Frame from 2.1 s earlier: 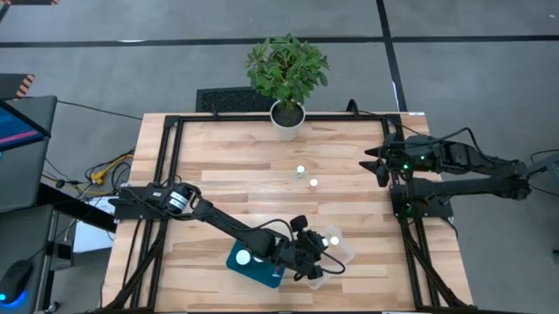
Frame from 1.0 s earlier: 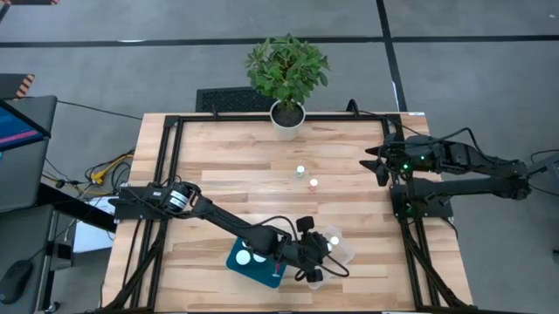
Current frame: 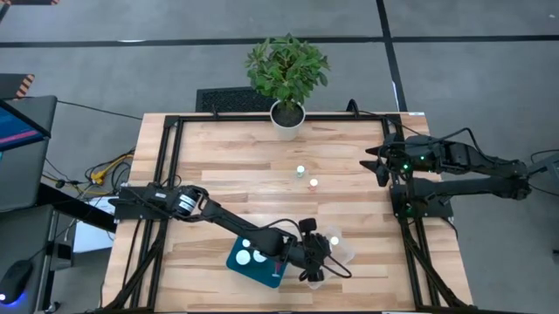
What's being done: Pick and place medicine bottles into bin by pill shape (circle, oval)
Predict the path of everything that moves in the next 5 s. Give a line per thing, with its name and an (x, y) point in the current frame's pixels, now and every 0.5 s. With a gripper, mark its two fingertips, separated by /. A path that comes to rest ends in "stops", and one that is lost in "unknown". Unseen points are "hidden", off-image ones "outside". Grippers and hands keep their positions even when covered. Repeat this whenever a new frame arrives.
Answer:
robot's left gripper: (328, 244)/(329, 250) (327, 243)/(328, 250) (326, 241)/(328, 250) (326, 238)/(329, 254) (322, 219)/(326, 236) (302, 172)/(305, 190) (264, 131)/(269, 149) (277, 147)/(282, 162) (294, 154)/(299, 168) (302, 157)/(308, 169) (302, 156)/(309, 169)
robot's right gripper: (360, 162)/(366, 152) (360, 162)/(366, 151) (359, 162)/(366, 151) (359, 162)/(366, 151) (358, 160)/(364, 149) (359, 157)/(365, 146) (361, 145)/(369, 136) stops

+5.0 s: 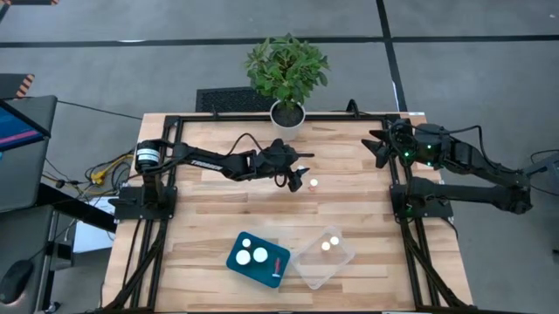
medicine bottle with green pills: (300, 172) (300, 172) (300, 172) (300, 172) (301, 171) (306, 172) (314, 174) (312, 198) (316, 244) (314, 259) (313, 250)
robot's left gripper: (302, 156)/(309, 169) (302, 157)/(309, 169) (300, 160)/(306, 173) (300, 162)/(305, 175) (301, 167)/(303, 171) (305, 168)/(307, 172) (315, 168)/(318, 174) (314, 190)/(316, 198) (320, 244)/(321, 252) (317, 255)/(318, 262) (315, 245)/(316, 252)

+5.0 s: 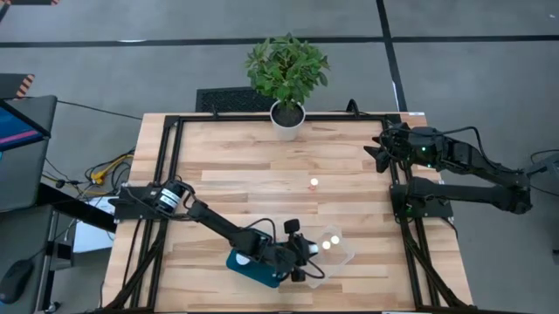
medicine bottle with red pills: (314, 185) (314, 185) (314, 185) (314, 185) hidden (314, 185) (314, 185) (314, 185) (314, 185) (317, 186) (334, 204)
robot's left gripper: (315, 245)/(316, 252) (317, 246)/(317, 253) (316, 242)/(318, 254) (320, 238)/(323, 250) (319, 183)/(324, 198) (315, 173)/(320, 190) (314, 176)/(318, 192) (315, 175)/(318, 188) (315, 178)/(318, 187) (316, 181)/(318, 186) (341, 194)/(343, 201)

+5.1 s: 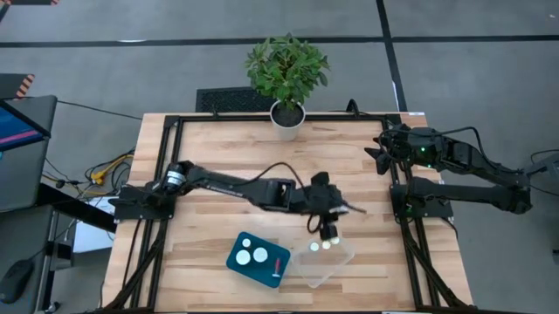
medicine bottle with red pills: (338, 208) (322, 236) (308, 259) stops
robot's left gripper: (345, 202)/(346, 209) (331, 250)/(333, 259) (309, 251)/(312, 258) (310, 257)/(312, 264) (310, 255)/(312, 264) (310, 253)/(312, 263) (313, 252)/(316, 265) (307, 233)/(311, 247) (290, 194)/(294, 212) (245, 162)/(247, 177) (209, 165)/(206, 177)
robot's right gripper: (364, 149)/(373, 140) (365, 150)/(374, 142) (365, 150)/(374, 142) (365, 151)/(374, 142) (365, 151)/(375, 143) (365, 151)/(375, 142) (365, 151)/(375, 142) (365, 150)/(374, 141) (359, 156)/(364, 145) (371, 163)/(369, 149) (367, 160)/(364, 147)

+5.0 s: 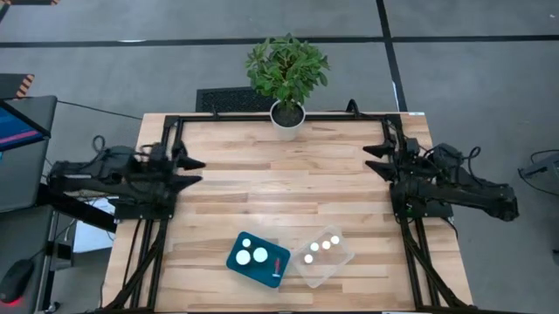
robot's left gripper: (209, 165)/(206, 177) (204, 175)/(202, 186) (219, 191)/(215, 201) (219, 184)/(216, 194) stops
robot's right gripper: (367, 160)/(364, 147) (358, 169)/(355, 157) (354, 178)/(351, 164) (350, 182)/(348, 168) (346, 189)/(345, 176) stops

